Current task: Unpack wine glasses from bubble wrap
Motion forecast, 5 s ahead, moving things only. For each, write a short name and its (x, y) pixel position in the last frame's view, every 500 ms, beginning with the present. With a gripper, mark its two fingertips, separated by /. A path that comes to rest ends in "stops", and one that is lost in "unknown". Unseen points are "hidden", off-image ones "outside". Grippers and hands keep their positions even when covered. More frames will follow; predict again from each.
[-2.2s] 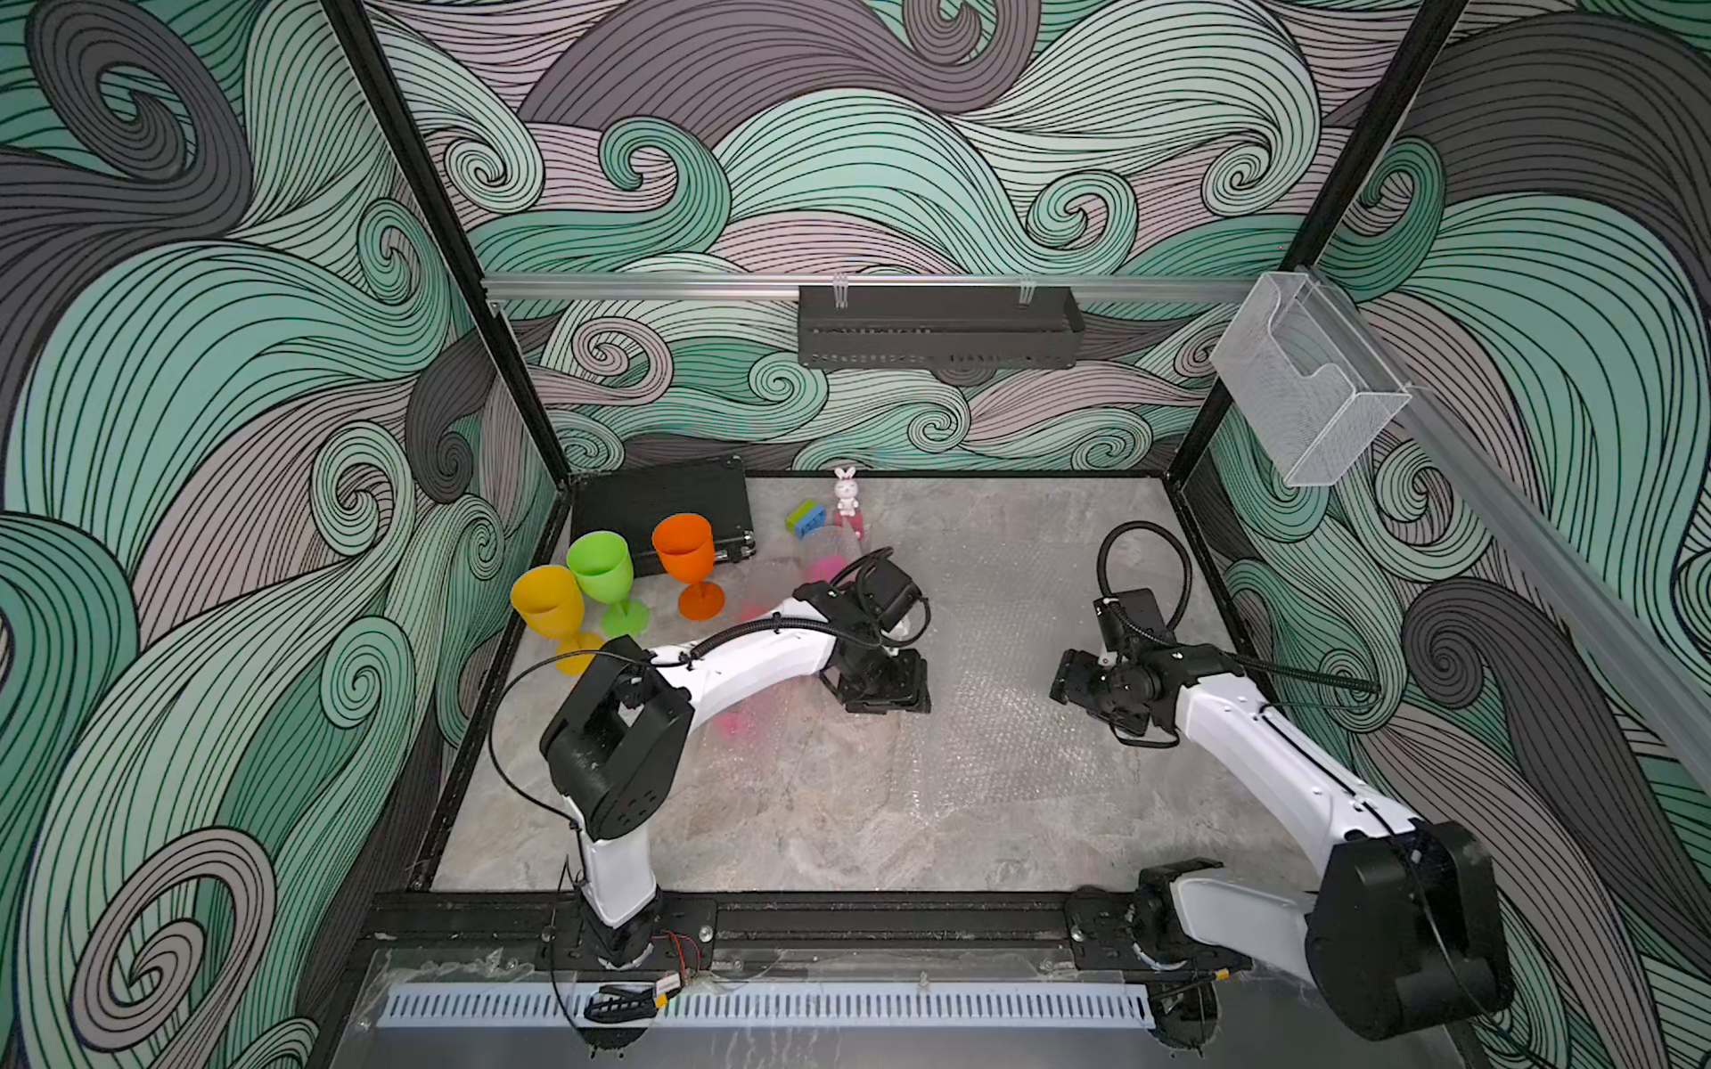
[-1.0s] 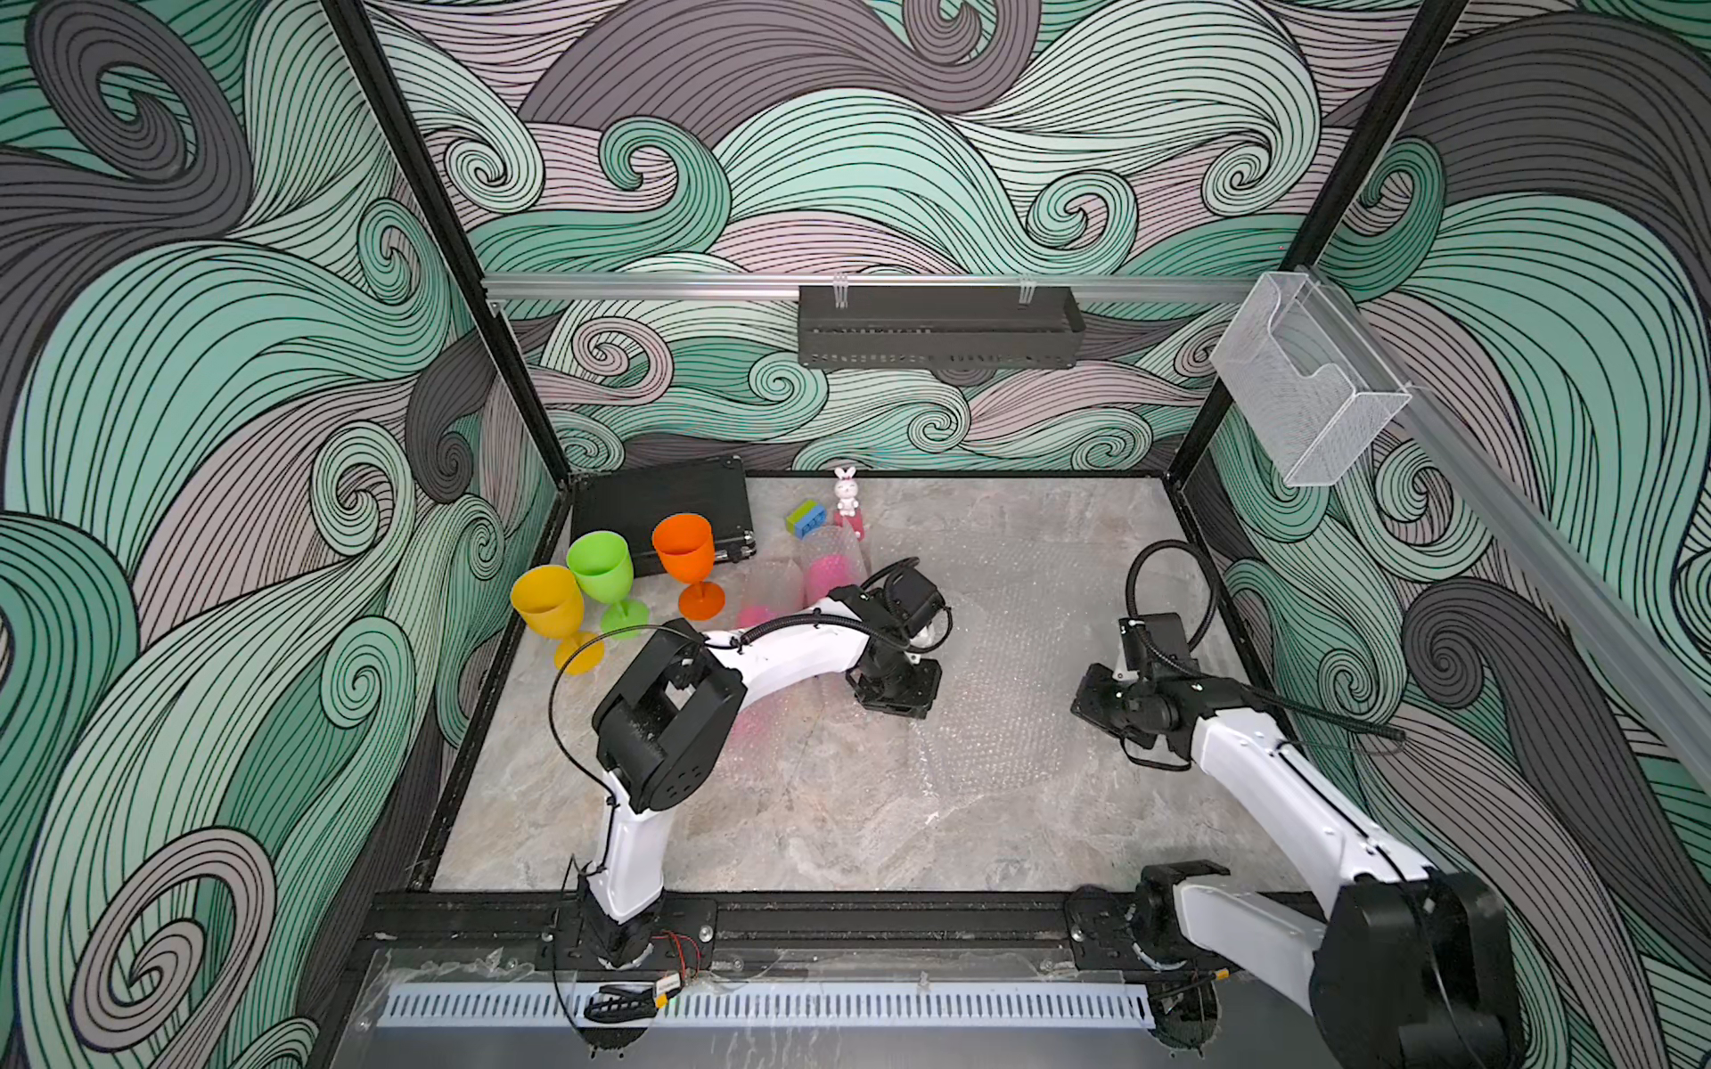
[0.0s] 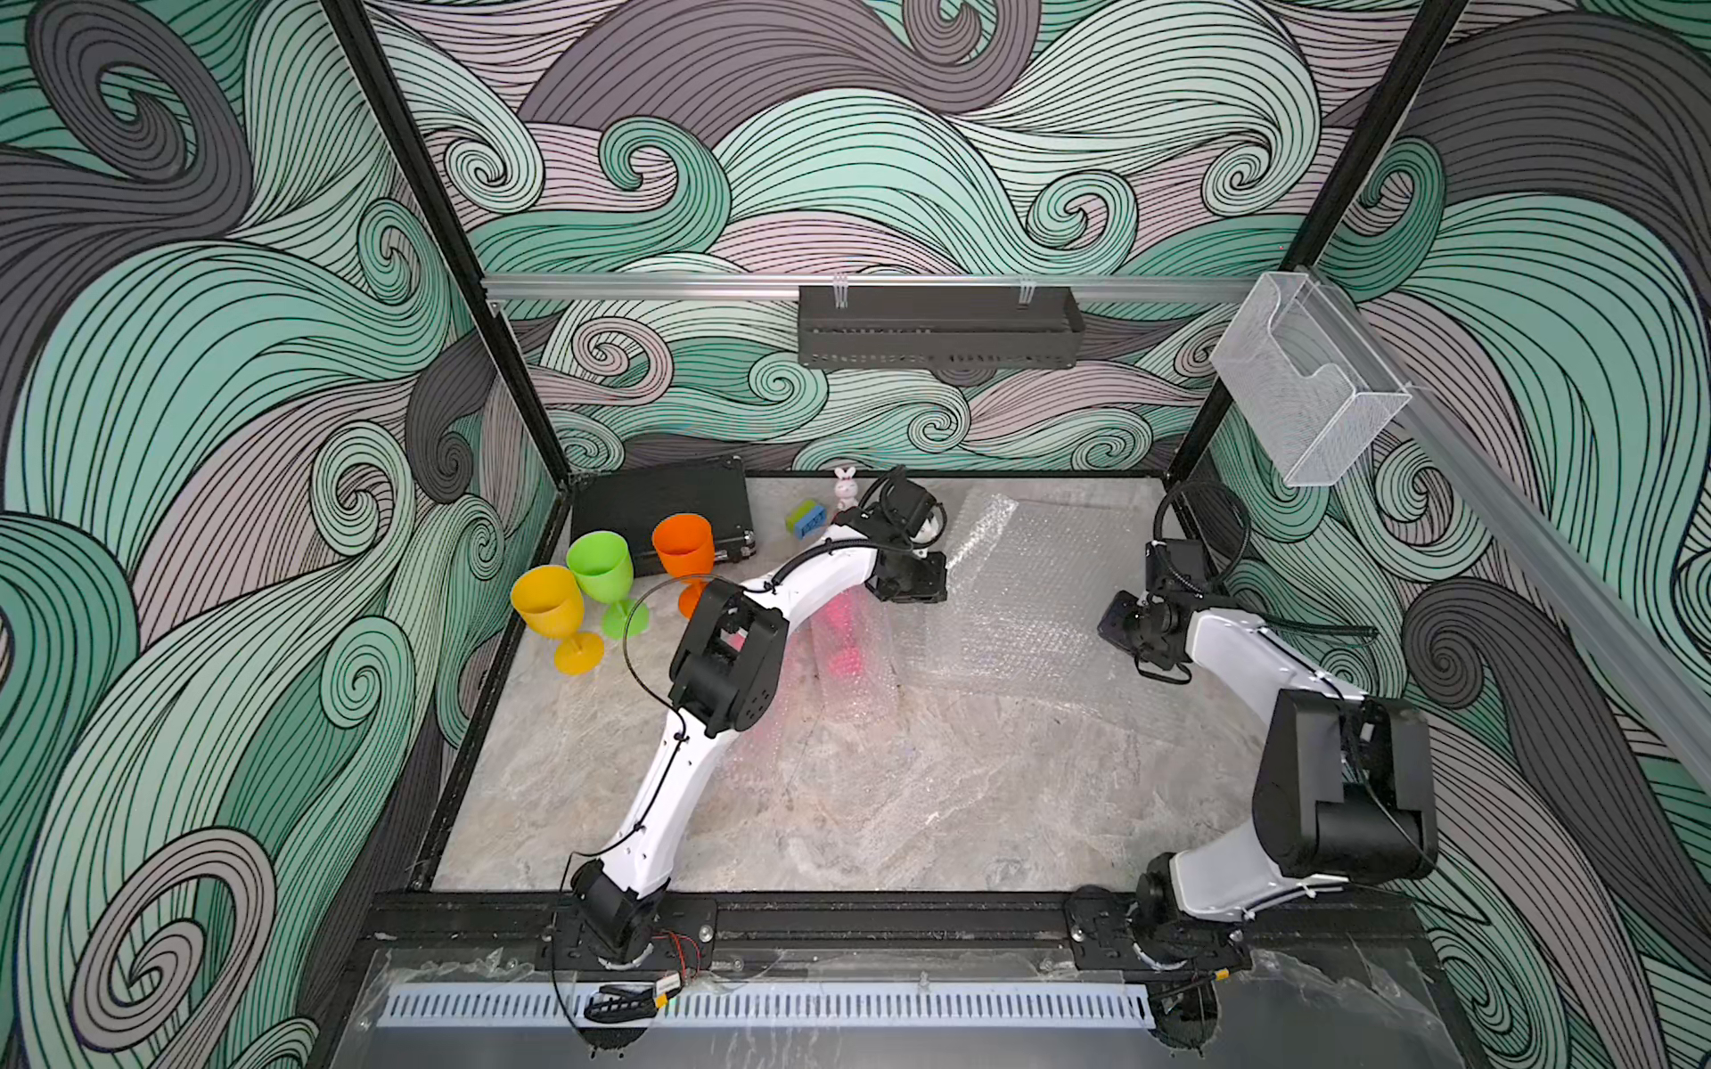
pink wine glass: (834, 612) (834, 612) (834, 612) (834, 612) (837, 617) (839, 639) (853, 679) stops
clear bubble wrap sheet: (847, 628) (847, 628) (847, 628) (847, 628) (850, 628) (847, 652) (864, 690) (864, 697) (864, 704) stops
robot's left gripper: (931, 596)/(946, 596) (892, 579)/(922, 577) (816, 607)/(849, 601) (816, 670)/(846, 661) (834, 673)/(835, 673) (834, 688)/(836, 687) (854, 724)/(856, 724) (863, 743)/(865, 743) (846, 745)/(866, 745) (821, 746)/(844, 741) (826, 739)/(849, 731)
robot's right gripper: (1116, 631)/(1124, 636) (1115, 621)/(1146, 638) (1025, 614)/(1059, 626) (937, 624)/(969, 629) (923, 627)/(948, 631) (924, 628)/(948, 631) (930, 640)/(956, 643) (899, 669)/(928, 668) (878, 702)/(909, 695) (867, 707)/(902, 696) (870, 715)/(899, 703)

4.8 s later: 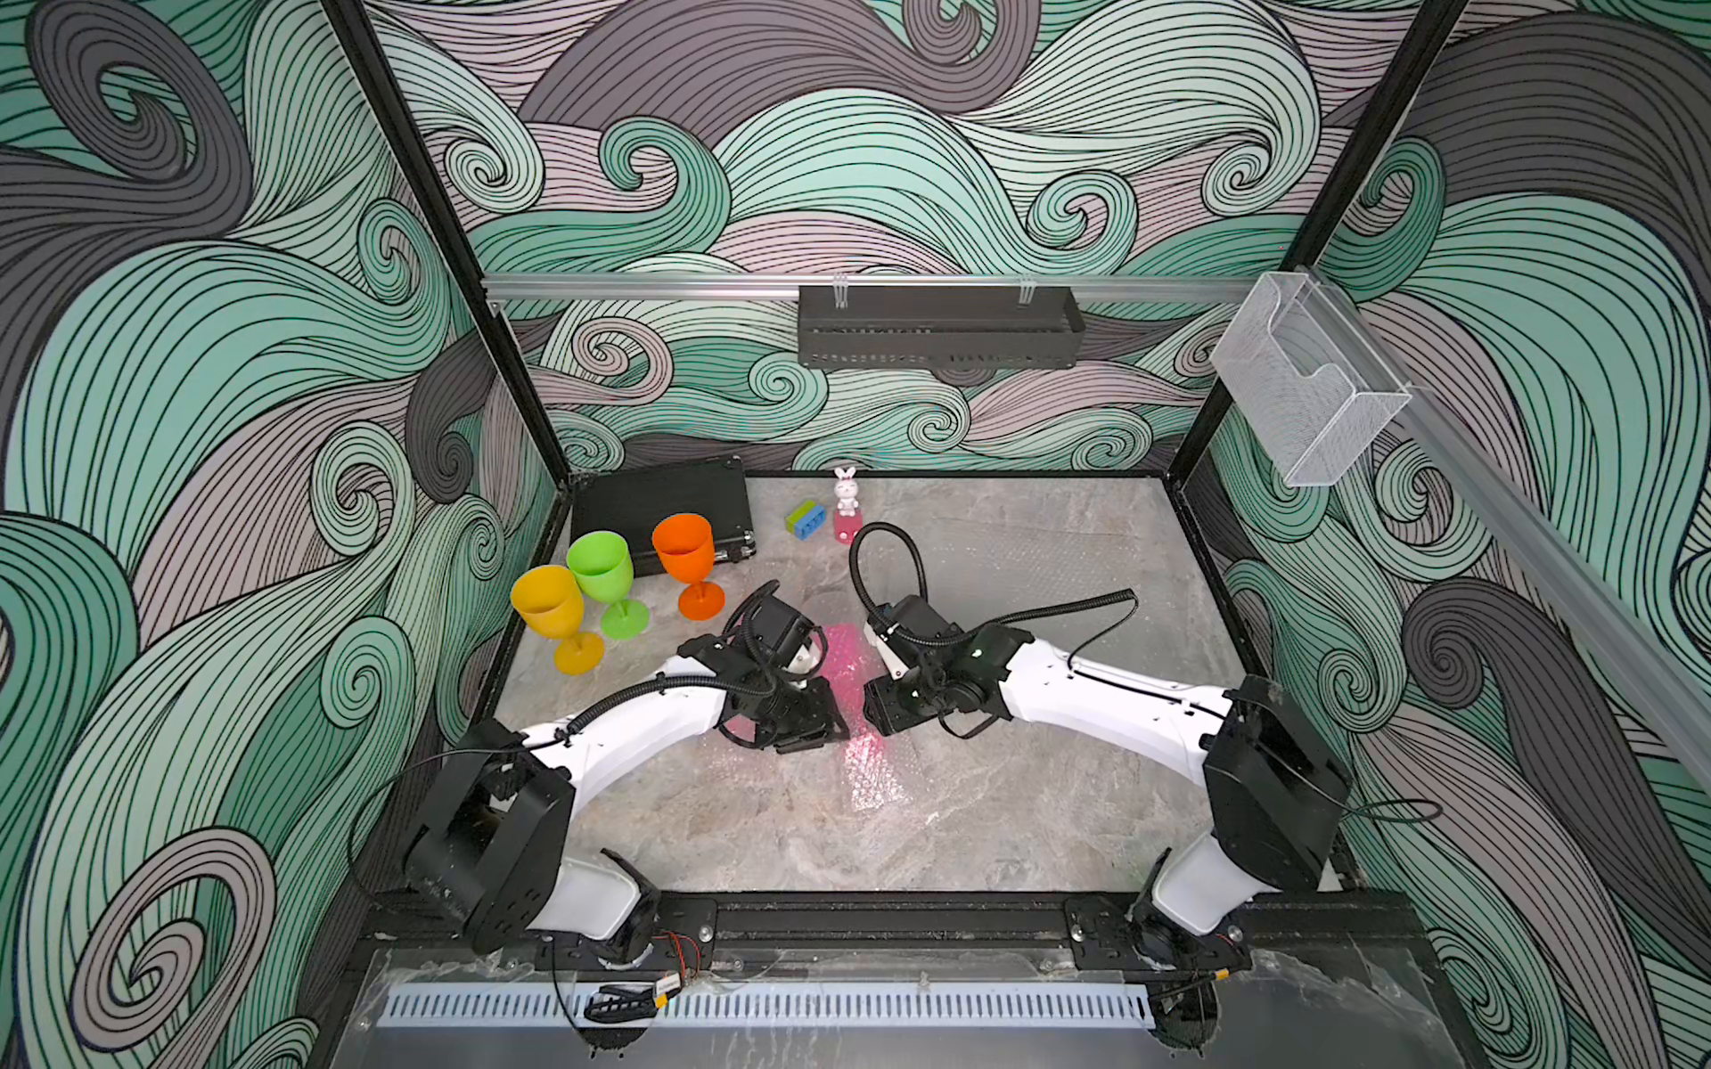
robot's right gripper: (867, 713)/(900, 700) (879, 714)/(895, 707) (885, 714)/(886, 713) (875, 715)/(876, 715) (879, 709)/(880, 709) (867, 714)/(885, 706) (862, 705)/(883, 694) (873, 699)/(895, 688) (867, 690)/(887, 682) (868, 679)/(885, 674) (871, 674)/(880, 672)

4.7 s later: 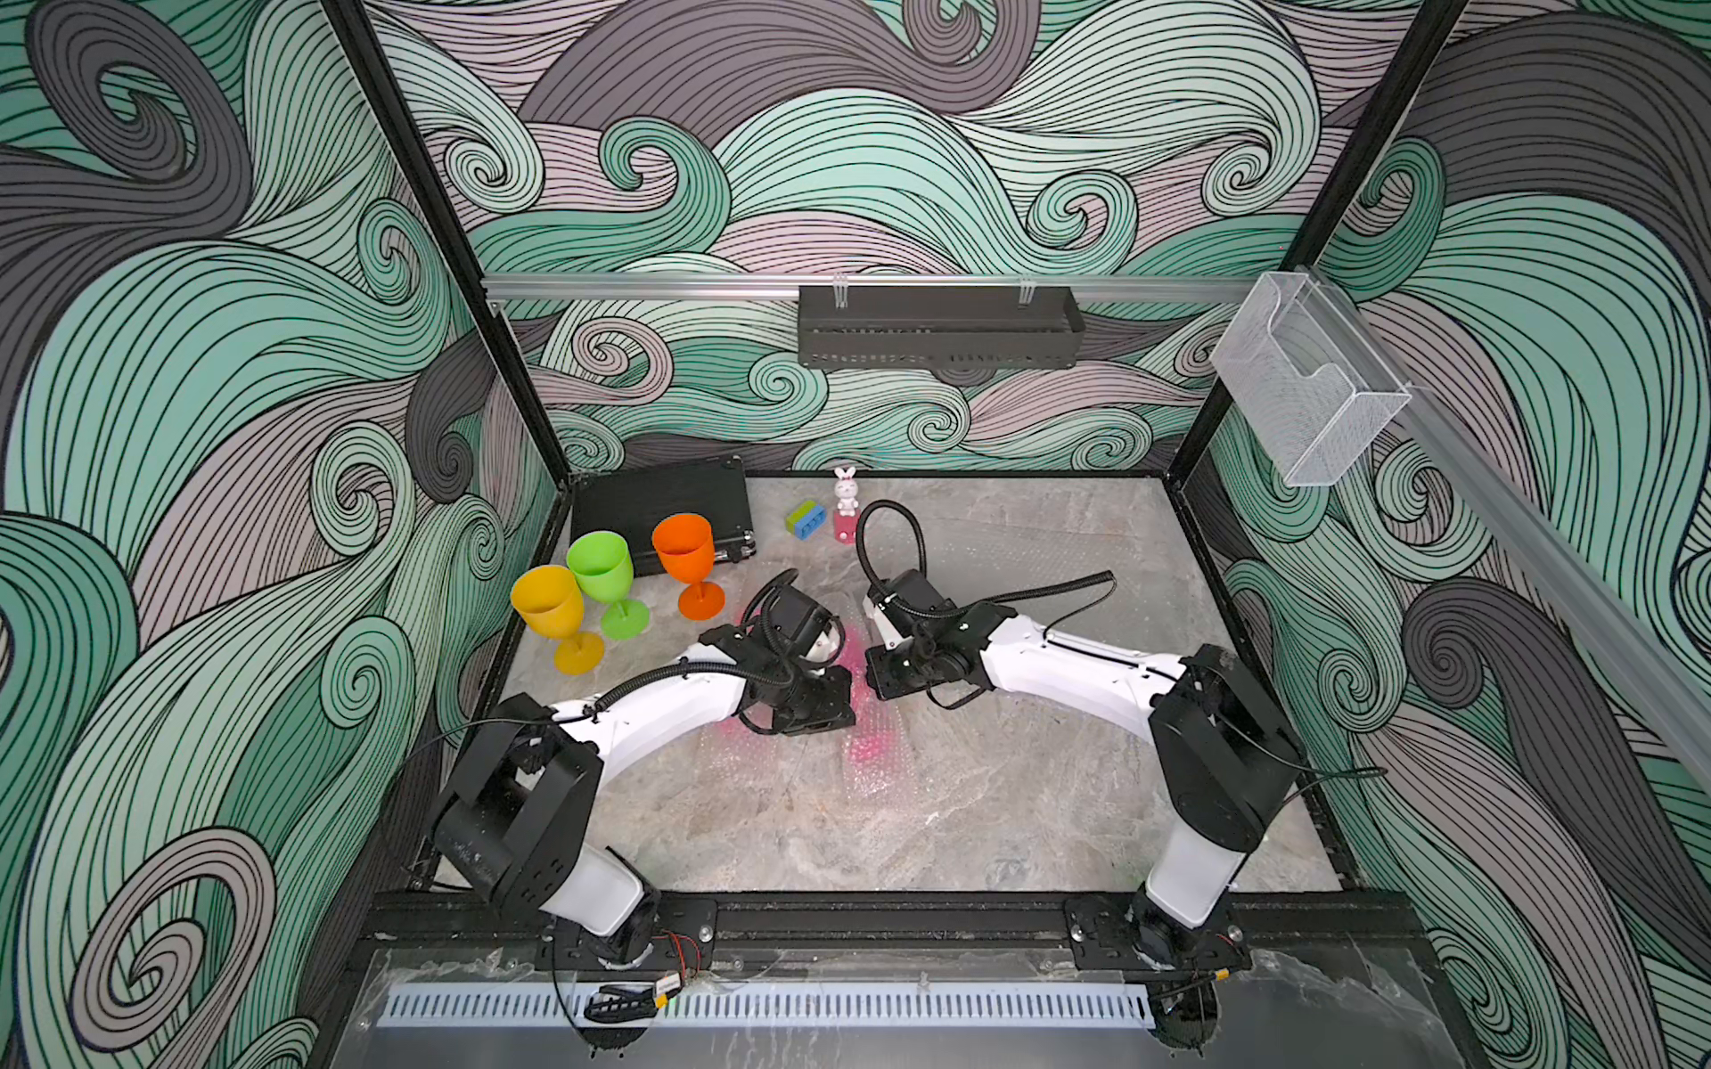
robot's left gripper: (851, 723)/(853, 723) (852, 721)/(853, 721) (849, 723)/(851, 723) (841, 736)/(843, 736) (822, 733)/(843, 728) (822, 716)/(855, 706) (834, 712)/(835, 712) (837, 698)/(839, 698) (820, 705)/(824, 704) (782, 700)/(791, 697) (763, 705)/(775, 700)
robot's right gripper: (870, 678)/(881, 676) (872, 672)/(879, 671) (877, 675)/(882, 676) (879, 662)/(884, 663) (878, 666)/(882, 667) (892, 669)/(895, 669) (919, 681)/(923, 680) (964, 678)/(968, 678) (976, 693)/(987, 693) (920, 718)/(934, 715) (865, 723)/(886, 718)

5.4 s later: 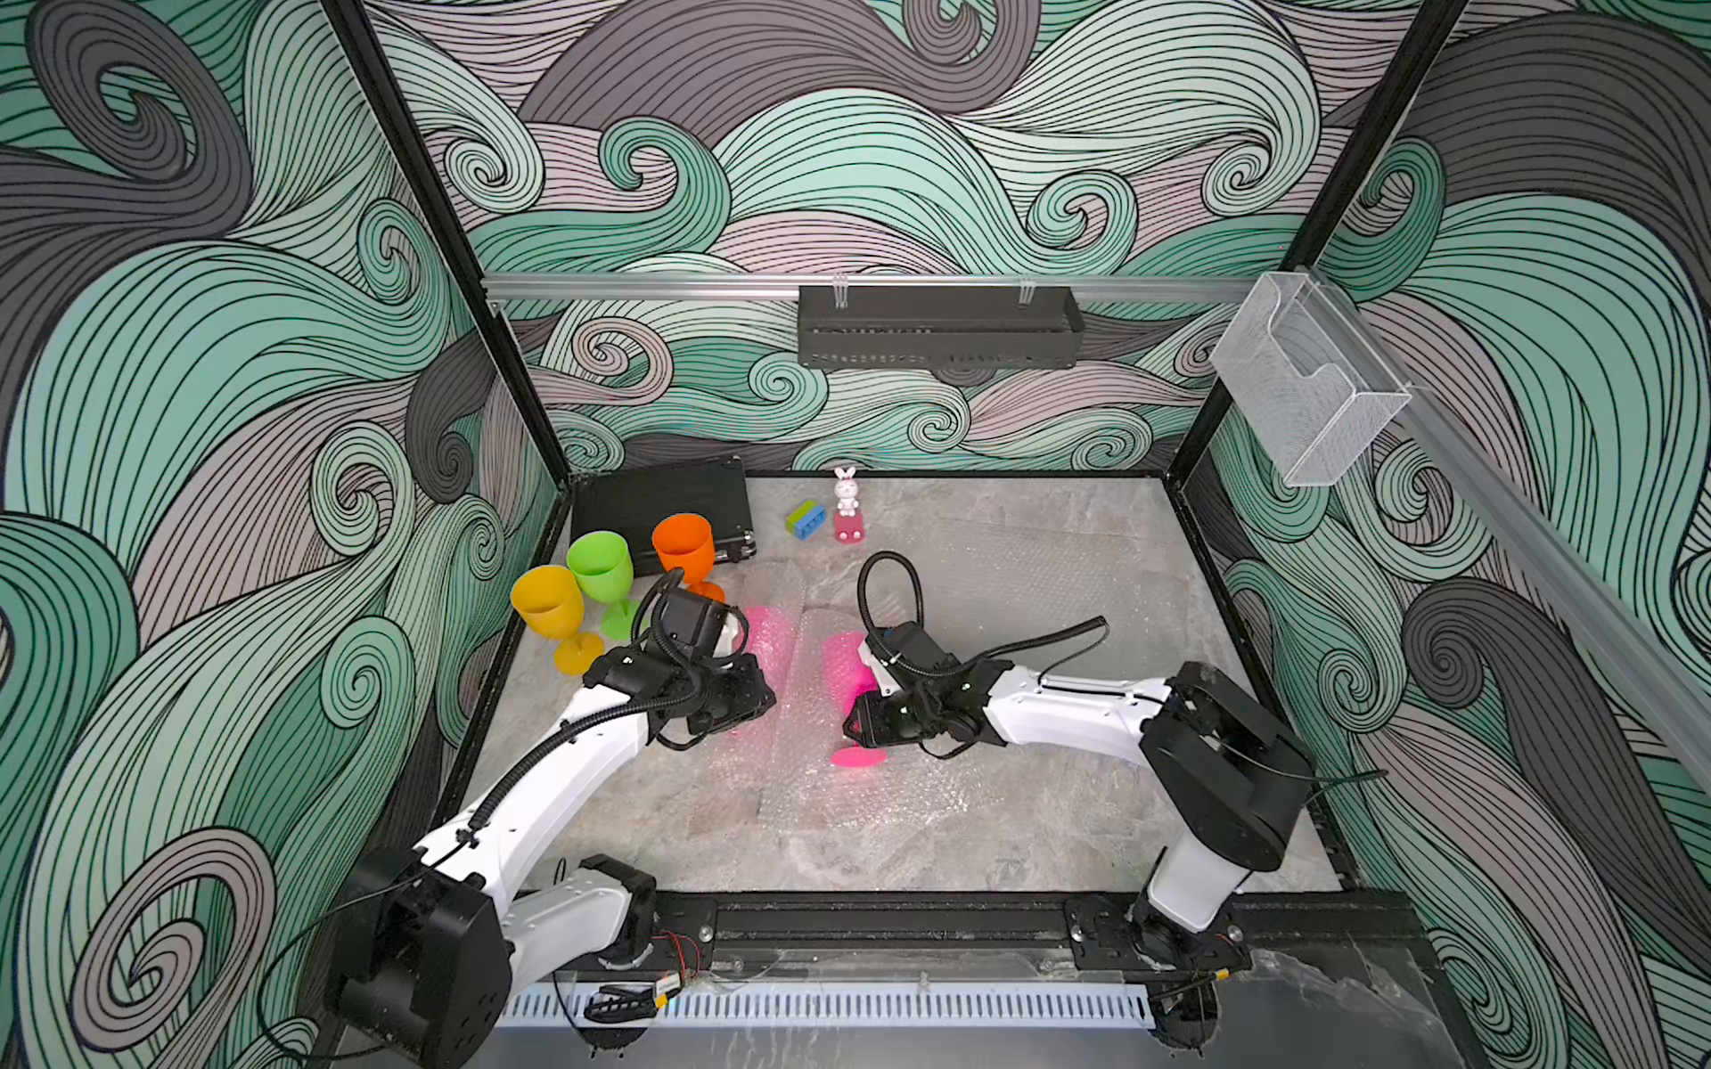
pink wine glass: (853, 692) (850, 690) (871, 681) (894, 671) (906, 668) (903, 671) (901, 675) (893, 647) (877, 585) (849, 557) (821, 528)
robot's left gripper: (761, 704)/(773, 698) (761, 703)/(772, 698) (768, 702)/(781, 696) (789, 643)/(803, 634) (821, 641)/(841, 621) (851, 647)/(866, 630) (864, 648)/(867, 647) (861, 638)/(863, 637) (829, 573)/(831, 573) (806, 527)/(807, 527) (769, 504)/(771, 504)
robot's right gripper: (845, 729)/(866, 727) (843, 726)/(853, 725) (877, 714)/(884, 714) (906, 709)/(913, 703) (917, 705)/(924, 696) (914, 707)/(920, 697) (916, 706)/(924, 695) (910, 706)/(934, 674) (925, 699)/(958, 665) (942, 689)/(979, 662) (945, 687)/(983, 662)

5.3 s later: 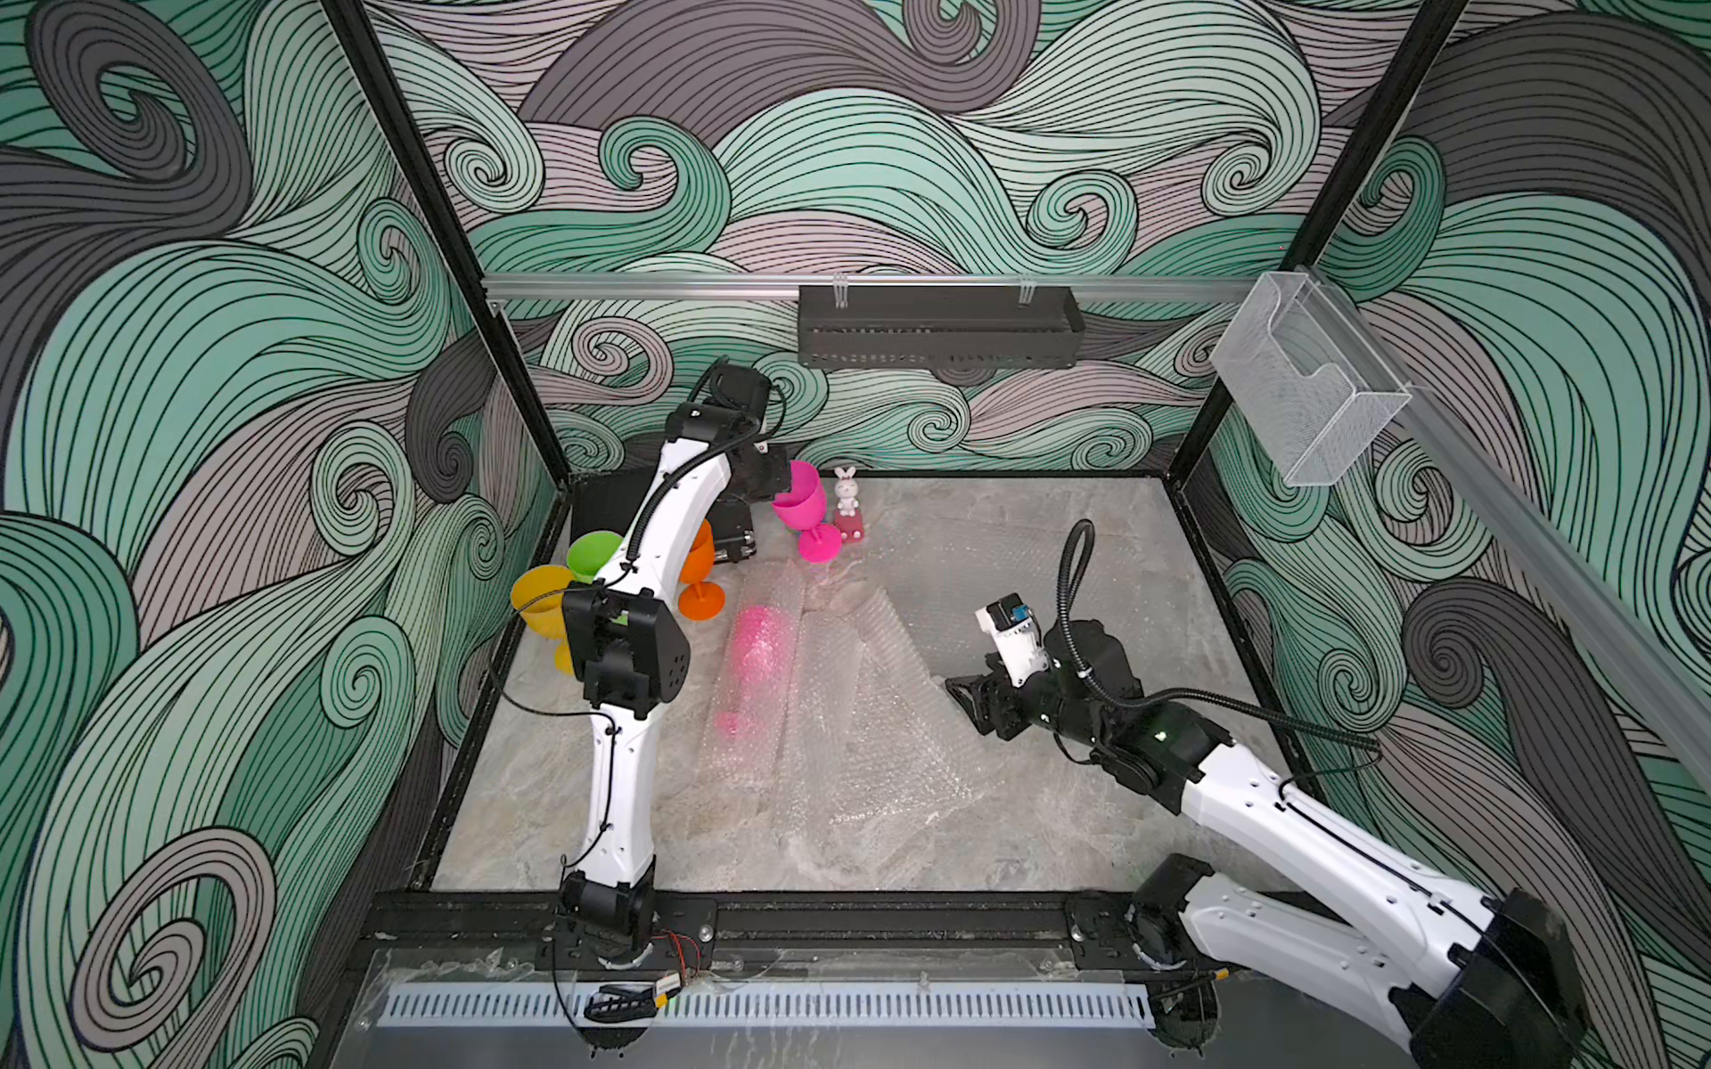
pink wine glass: (805, 510) (815, 525) (826, 540) stops
clear bubble wrap sheet: (872, 719) (872, 719) (872, 719) (872, 719) (872, 719) (872, 719) (872, 719) (873, 718) (885, 704) (921, 663) (982, 635)
robot's left gripper: (773, 492)/(775, 492) (787, 518)/(788, 518) (795, 518)/(808, 518) (788, 507)/(820, 505) (772, 505)/(813, 501) (759, 622)/(799, 615) (793, 724)/(833, 716) (789, 752)/(831, 753) (806, 750)/(809, 750) (849, 674)/(851, 674) (930, 602)/(932, 602)
robot's right gripper: (948, 684)/(985, 661) (948, 687)/(985, 664) (949, 688)/(986, 666) (948, 690)/(985, 668) (946, 707)/(990, 686) (931, 724)/(969, 703) (921, 703)/(937, 693) (922, 700)/(930, 695) (928, 693)/(931, 692) (1003, 641)/(1004, 640) (1119, 612)/(1120, 612)

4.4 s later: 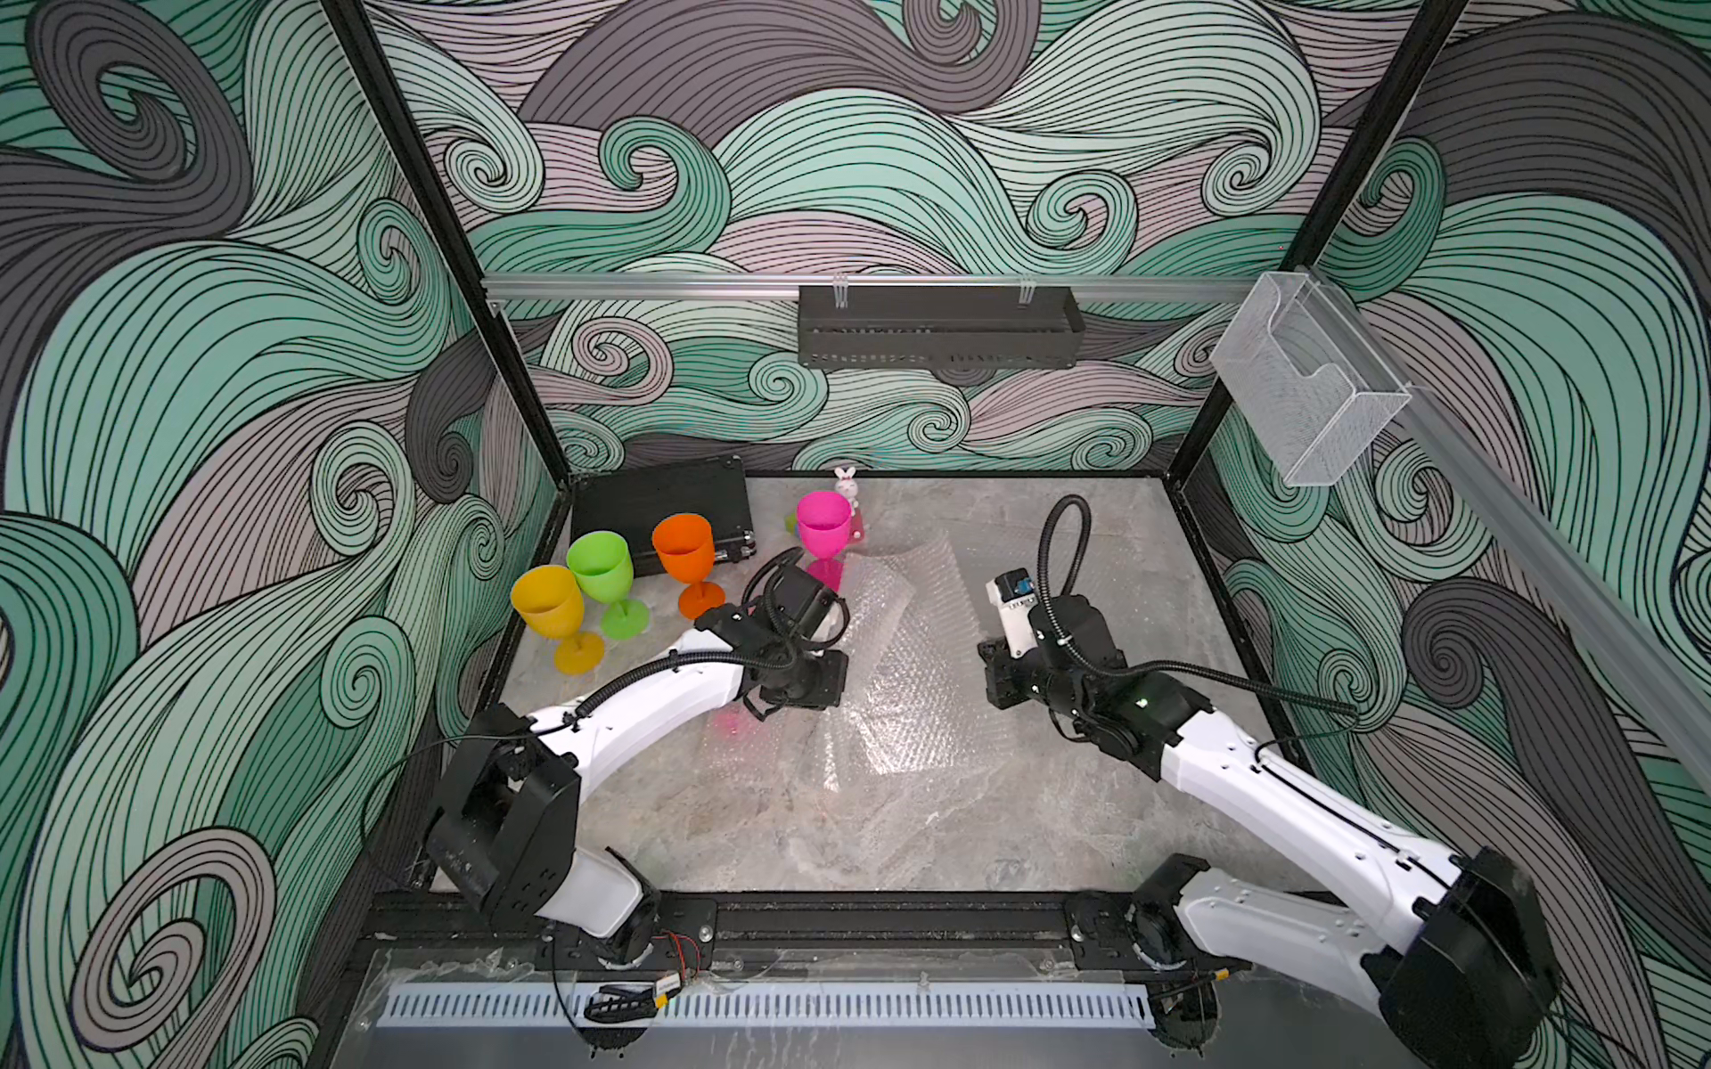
clear bubble wrap sheet: (909, 668) (970, 640) (1031, 612) (1051, 612) stops
bubble-wrapped pink wine glass: (751, 679) (751, 679) (751, 679) (751, 679) (751, 679) (751, 679) (754, 678) (766, 676) (795, 687) (836, 701) (859, 706)
robot's left gripper: (834, 694)/(836, 694) (919, 606)/(920, 606) (957, 597)/(966, 596) (945, 598)/(962, 597) (889, 599)/(922, 599) (732, 664)/(774, 659) (704, 713)/(743, 702) (743, 716)/(760, 710) (782, 716)/(784, 716) (825, 730)/(827, 730) (859, 736)/(860, 736)
robot's right gripper: (981, 648)/(983, 647) (1107, 617)/(1109, 617) (1129, 608)/(1131, 609) (1115, 591)/(1152, 596) (1093, 571)/(1134, 583) (1000, 617)/(1036, 624) (977, 625)/(1012, 630) (964, 635)/(997, 639) (957, 636)/(989, 639) (925, 658)/(959, 657) (864, 689)/(901, 679)

